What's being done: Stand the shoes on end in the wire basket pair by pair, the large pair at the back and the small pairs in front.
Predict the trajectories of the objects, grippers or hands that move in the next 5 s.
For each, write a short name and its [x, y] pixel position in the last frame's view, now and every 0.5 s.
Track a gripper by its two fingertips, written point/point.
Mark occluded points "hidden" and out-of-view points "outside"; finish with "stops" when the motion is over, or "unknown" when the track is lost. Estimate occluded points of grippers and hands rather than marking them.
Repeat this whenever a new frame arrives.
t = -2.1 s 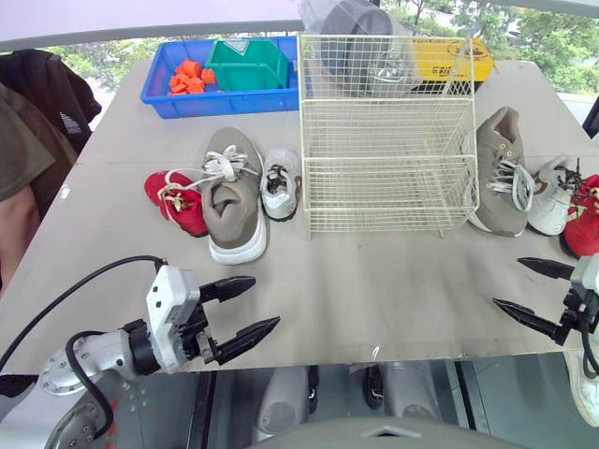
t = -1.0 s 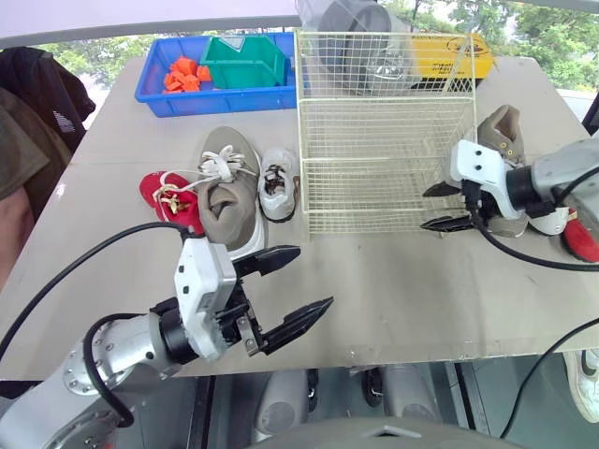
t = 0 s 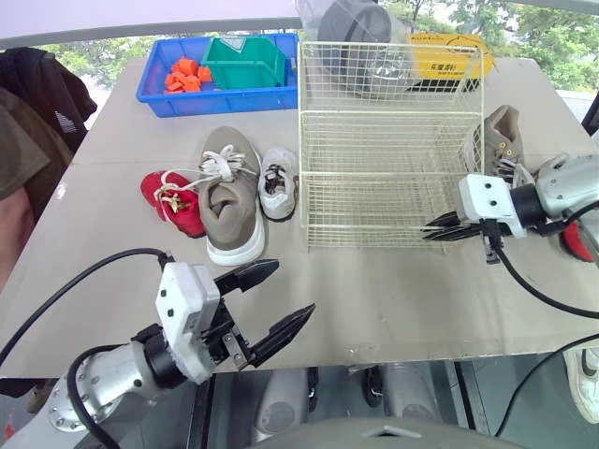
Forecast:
large taupe sneaker: [231, 195] [229, 196] [234, 195] [233, 195] [237, 190] [239, 190] [212, 150] [201, 100] [281, 62] [355, 80] [351, 51]
small red shoe: [175, 203] [172, 204] [178, 202] [177, 202] [182, 200] [184, 198] [181, 200] [177, 203] [172, 204] [163, 208] [162, 207]
left gripper: [279, 263]/[314, 305] [226, 260]/[271, 283] [175, 238]/[226, 246] [196, 220]/[241, 230] [206, 211]/[243, 216] [213, 207]/[237, 209] [178, 182]/[205, 181] [149, 138]/[182, 140] [198, 62]/[224, 94] [264, 73]/[264, 116] [192, 0]/[240, 34]
right gripper: [425, 225]/[422, 238] [408, 179]/[406, 243] [420, 199]/[402, 260] [428, 214]/[416, 280] [421, 213]/[409, 280] [413, 209]/[402, 276] [406, 167]/[392, 233] [405, 100]/[388, 156] [411, 0]/[403, 27] [357, 4]/[379, 63] [374, 14]/[386, 30]

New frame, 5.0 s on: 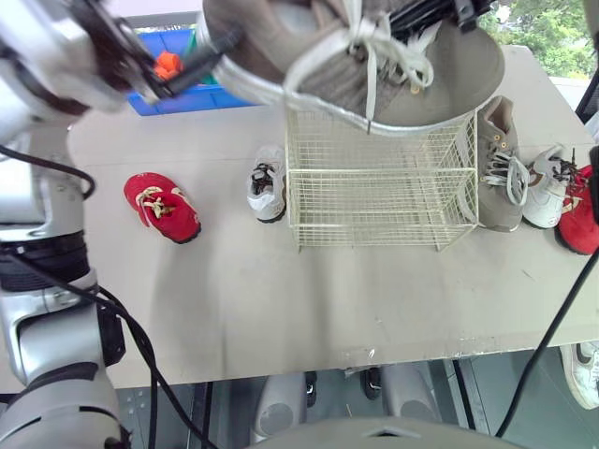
large taupe sneaker: [351, 51] [351, 23] [329, 42] [310, 49] [302, 32] [335, 14] [351, 35] [356, 58] [356, 73] stops
small red shoe: [162, 207] [173, 202] [173, 202] [174, 201] stops
left gripper: [192, 0]/[240, 34] [213, 110]/[234, 109] [267, 61]/[285, 54] [271, 43]/[291, 36] [259, 16]/[276, 10] [295, 0]/[310, 4] [318, 2]/[337, 22] [320, 25]/[338, 57] [304, 19]/[317, 50] [270, 9]/[277, 12] [252, 34]/[273, 42]
right gripper: [374, 14]/[386, 30] [388, 0]/[393, 0] [360, 5]/[367, 19] [356, 28]/[355, 51] [406, 68]/[376, 117] [479, 160]/[435, 207] [492, 172]/[444, 217] [513, 161]/[463, 215] [527, 133]/[485, 194] [535, 121]/[494, 179] [530, 127]/[486, 167]

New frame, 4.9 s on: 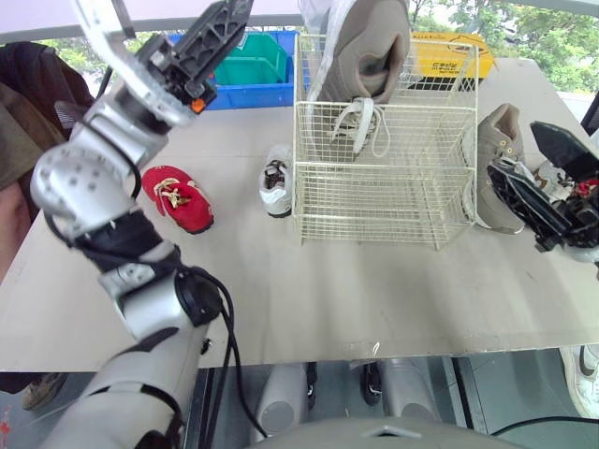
large taupe sneaker: [357, 73] [356, 75] [349, 75] [351, 75] [346, 75] [346, 74] [342, 74] stops
large taupe sneaker: [497, 170] [492, 171] [488, 168] [491, 169] [486, 169] [493, 149] [531, 68] [471, 14] [437, 38] [422, 68] [421, 77]
small white shoe: [550, 194] [548, 194] [541, 189] [545, 190] [541, 189] [541, 188] [539, 185] [540, 185] [540, 186] [545, 190] [544, 190]
small red shoe: [178, 199] [180, 200] [174, 203] [174, 203] [171, 205] [171, 204] [167, 206] [168, 206] [170, 205] stops
left gripper: [234, 0]/[253, 0] [325, 171]/[354, 211] [346, 223]/[368, 273] [346, 208]/[372, 262] [343, 209]/[371, 266] [343, 201]/[368, 254] [336, 170]/[367, 212] [304, 169]/[338, 211] [276, 166]/[316, 211] [265, 174]/[303, 216] [214, 192]/[254, 199]
right gripper: [531, 123]/[488, 166] [529, 140]/[480, 173] [568, 151]/[525, 175] [522, 154]/[491, 167] [500, 165]/[493, 176] [506, 145]/[504, 155] [559, 51]/[555, 62] [499, 7]/[491, 9] [465, 36]/[454, 45] [466, 72]/[422, 97] [461, 92]/[417, 141]

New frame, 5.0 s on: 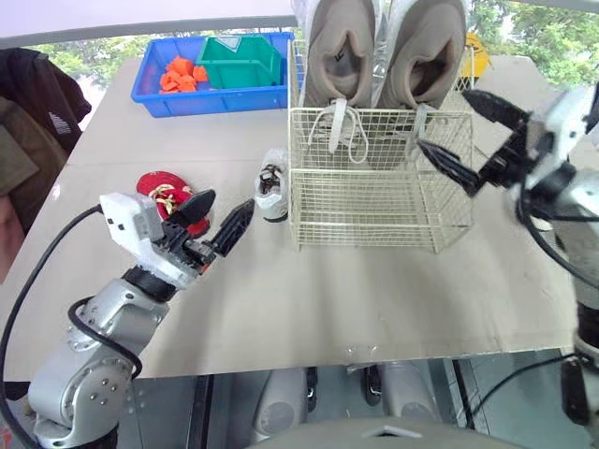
small white shoe: [272, 185] [279, 184] [285, 183] [195, 73] [354, 150] [384, 218] [386, 207] [379, 174] [344, 148] [322, 114] [332, 81]
left gripper: [214, 192]/[254, 199] [239, 200]/[276, 206] [264, 196]/[285, 195] [185, 114]/[201, 109] [279, 166]/[305, 190] [332, 194]/[331, 217] [326, 174]/[322, 195] [269, 128]/[282, 139] [329, 157]/[346, 161] [308, 128]/[323, 132] [315, 90]/[324, 103]
right gripper: [461, 92]/[417, 141] [412, 203]/[404, 279] [424, 199]/[402, 273] [421, 141]/[401, 218] [475, 15]/[465, 99] [393, 149]/[400, 201] [395, 182]/[392, 204] [395, 161]/[391, 181] [367, 148]/[356, 166] [402, 144]/[377, 194] [460, 182]/[418, 244]

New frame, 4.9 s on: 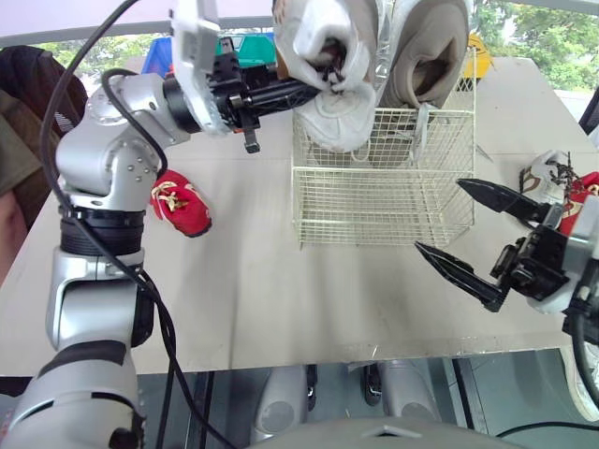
small white shoe: [328, 65] [349, 142] [349, 147] [348, 150] [345, 149] stops
small white shoe: [545, 191] [546, 192] [547, 192] [546, 192] [543, 189] [539, 186] [551, 155] [540, 95] [472, 78] [433, 123] [421, 154]
left gripper: [312, 80]/[321, 89] [330, 132]/[337, 158] [316, 157]/[328, 195] [317, 176]/[331, 223] [339, 185]/[352, 239] [360, 195]/[374, 254] [370, 201]/[382, 263] [361, 190]/[372, 247] [332, 181]/[351, 230] [298, 191]/[327, 236] [294, 187]/[322, 225]
right gripper: [456, 181]/[415, 243] [478, 186]/[430, 245] [529, 168]/[478, 209] [557, 157]/[511, 188] [552, 157]/[520, 188] [548, 157]/[530, 188] [561, 141]/[551, 163] [556, 105]/[539, 112] [490, 98]/[467, 101] [459, 122]/[418, 137] [453, 150]/[402, 190]

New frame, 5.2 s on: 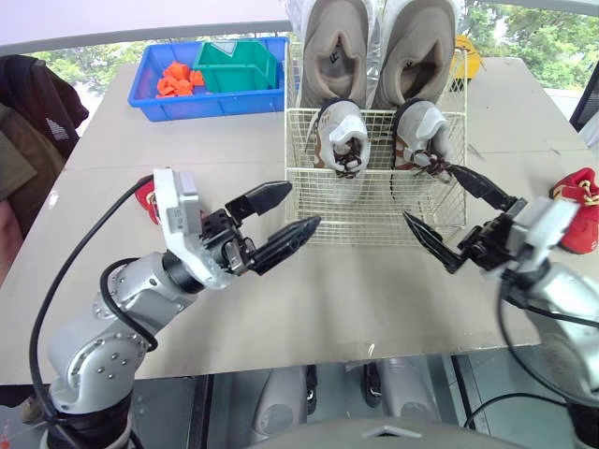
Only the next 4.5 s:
cream wire basket: [375, 144] [386, 145] [389, 144] [390, 144] [388, 143] [383, 142] [381, 142] [379, 141] stops
large taupe sneaker: [335, 75] [347, 75] [351, 74] [352, 74] [350, 73] [344, 72] [339, 70] [336, 70] stops
large taupe sneaker: [415, 77] [428, 76] [431, 76] [432, 75] [430, 75] [426, 73] [424, 72] [421, 72] [417, 72] [415, 73]
small white shoe: [341, 151] [351, 152] [354, 151] [355, 150] [353, 150] [349, 149] [345, 148] [342, 148] stops
small white shoe: [420, 152] [431, 154] [433, 154] [434, 154] [433, 154] [430, 153] [428, 151] [425, 151] [422, 151] [419, 151]
small red shoe: [170, 205] [177, 202] [182, 200] [174, 181] [174, 153] [270, 205] [316, 233] [301, 221] [269, 194] [243, 172]
left gripper: [292, 185]/[320, 218] [152, 207]/[198, 195] [171, 208]/[198, 202] [168, 199]/[184, 195] [155, 183]/[169, 182] [228, 211]/[226, 228] [271, 221]/[260, 243] [270, 214]/[267, 230] [253, 204]/[267, 212] [239, 196]/[267, 198]
right gripper: [447, 166]/[403, 212] [392, 195]/[389, 271] [379, 198]/[378, 272] [371, 194]/[369, 264] [370, 173]/[366, 238] [368, 123]/[370, 188] [344, 159]/[349, 204] [318, 187]/[319, 217] [300, 170]/[296, 195] [285, 157]/[278, 179]

